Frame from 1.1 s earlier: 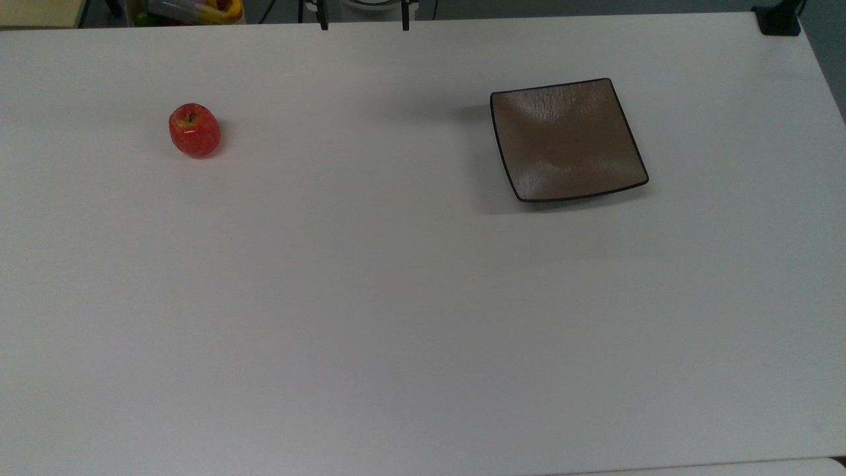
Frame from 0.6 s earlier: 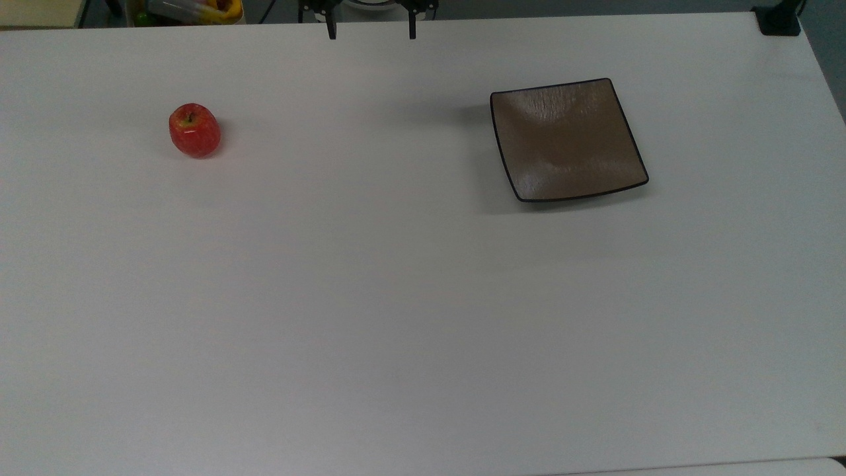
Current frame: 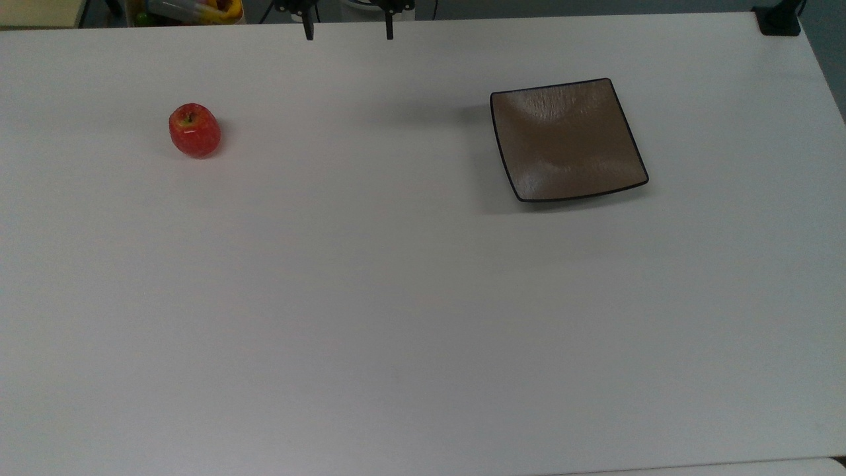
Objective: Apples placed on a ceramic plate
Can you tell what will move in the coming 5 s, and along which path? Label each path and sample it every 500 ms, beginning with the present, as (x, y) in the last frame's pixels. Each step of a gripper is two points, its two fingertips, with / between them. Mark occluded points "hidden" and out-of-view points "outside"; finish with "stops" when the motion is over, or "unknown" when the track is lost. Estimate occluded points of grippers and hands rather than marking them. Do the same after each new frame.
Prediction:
red apple: (194, 131) (194, 131) (194, 131) (194, 131) (194, 131) (195, 131) (198, 131) (191, 121) (207, 52) (266, 1) (380, 7)
gripper: (313, 35)/(385, 35) (214, 39)/(285, 31) (156, 72)/(223, 67) (162, 121)/(222, 117) (161, 131)/(219, 127) (170, 135)/(225, 130) (178, 137)/(222, 133) (171, 131)/(216, 128) (176, 65)/(228, 60) (230, 3)/outside (361, 14)/(414, 4)

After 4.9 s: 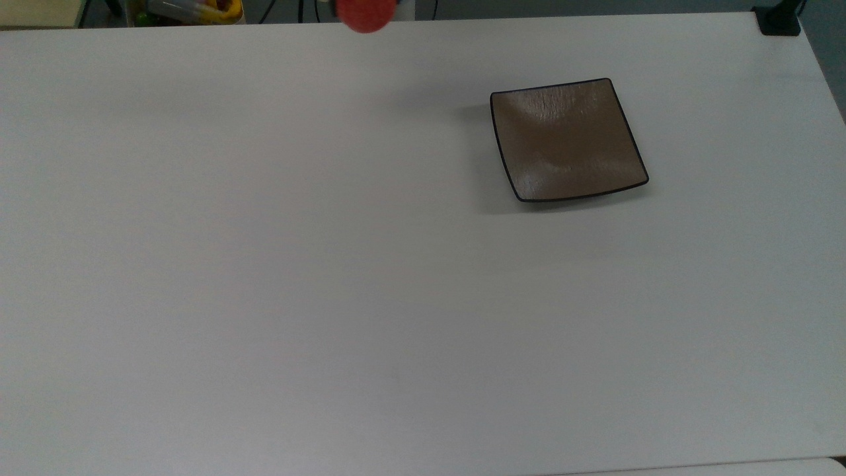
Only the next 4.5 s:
red apple: (365, 3) (509, 46) (554, 104) (572, 138) (572, 145) stops
gripper: (343, 12)/(397, 2) (481, 56)/(530, 47) (533, 124)/(576, 117) (547, 152)/(586, 146) (541, 153)/(591, 146) (544, 144)/(597, 137) (524, 58)/(587, 59) outside outside (331, 7)/(404, 9)

